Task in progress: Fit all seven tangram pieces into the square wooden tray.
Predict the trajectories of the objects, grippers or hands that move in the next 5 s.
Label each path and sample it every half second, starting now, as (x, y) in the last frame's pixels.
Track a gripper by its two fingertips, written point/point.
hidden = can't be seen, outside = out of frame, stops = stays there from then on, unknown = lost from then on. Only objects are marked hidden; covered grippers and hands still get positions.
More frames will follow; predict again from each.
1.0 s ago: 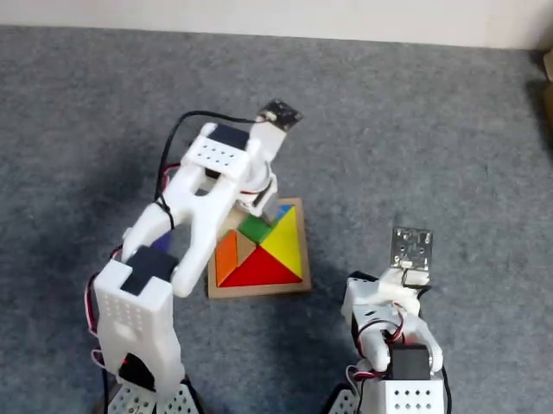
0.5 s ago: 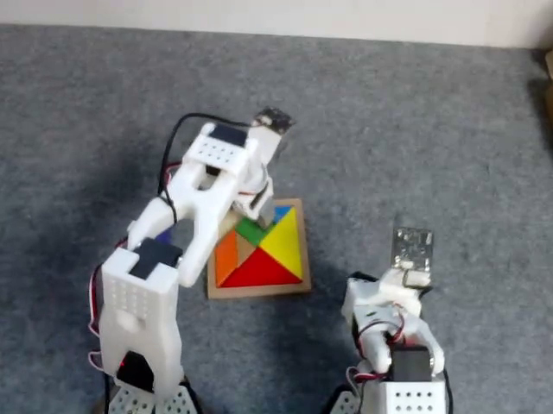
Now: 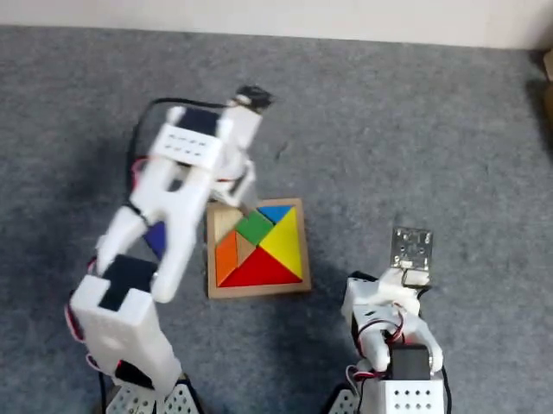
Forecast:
purple triangle tangram piece: (159, 236) (159, 236) (159, 236) (159, 236) (177, 233) (196, 231) (214, 228) (218, 229) (221, 231) (223, 227) (227, 222)
left gripper: (233, 205)/(249, 215) (145, 214)/(192, 224) (140, 230)/(186, 240) (142, 233)/(182, 245) (163, 230)/(196, 242) (185, 227)/(210, 240) (206, 224)/(224, 237) (208, 225)/(223, 238) (209, 226)/(222, 239) (211, 224)/(223, 236) (215, 219)/(227, 229)

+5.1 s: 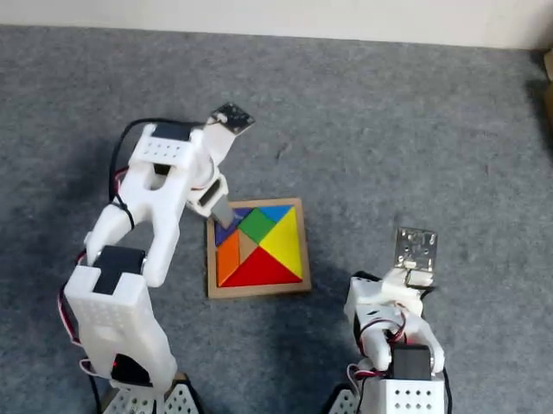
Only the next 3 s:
left gripper: (216, 218)/(228, 228) (203, 199)/(215, 210) (173, 243)/(185, 252) (154, 291)/(166, 296) (162, 301)/(175, 306) (152, 303)/(164, 307) (150, 304)/(162, 307)

